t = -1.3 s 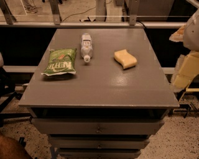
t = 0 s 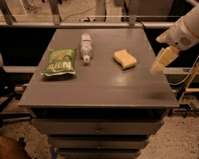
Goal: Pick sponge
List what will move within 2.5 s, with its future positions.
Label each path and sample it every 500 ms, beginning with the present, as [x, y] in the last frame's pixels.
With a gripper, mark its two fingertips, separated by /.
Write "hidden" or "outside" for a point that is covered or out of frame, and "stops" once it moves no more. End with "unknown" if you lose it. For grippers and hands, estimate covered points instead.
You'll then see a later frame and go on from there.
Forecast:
yellow sponge: [125, 59] [125, 59] [125, 59] [125, 59] [123, 58] [121, 57]
robot gripper: [152, 73]/[157, 40] [144, 75]/[147, 45] [135, 77]/[138, 50] [129, 77]/[131, 53] [127, 72]/[129, 54] [126, 68]/[126, 56]

